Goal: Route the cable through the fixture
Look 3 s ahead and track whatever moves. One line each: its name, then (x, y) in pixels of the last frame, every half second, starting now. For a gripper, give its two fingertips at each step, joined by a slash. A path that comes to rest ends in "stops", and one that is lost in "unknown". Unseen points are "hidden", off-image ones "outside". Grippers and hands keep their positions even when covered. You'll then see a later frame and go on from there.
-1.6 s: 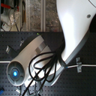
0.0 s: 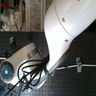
robot gripper: (27, 63)/(26, 65) (25, 63)/(24, 65) (23, 63)/(22, 66) (23, 63)/(21, 66) (22, 64)/(21, 67) (21, 64)/(20, 66) (20, 62)/(19, 65)

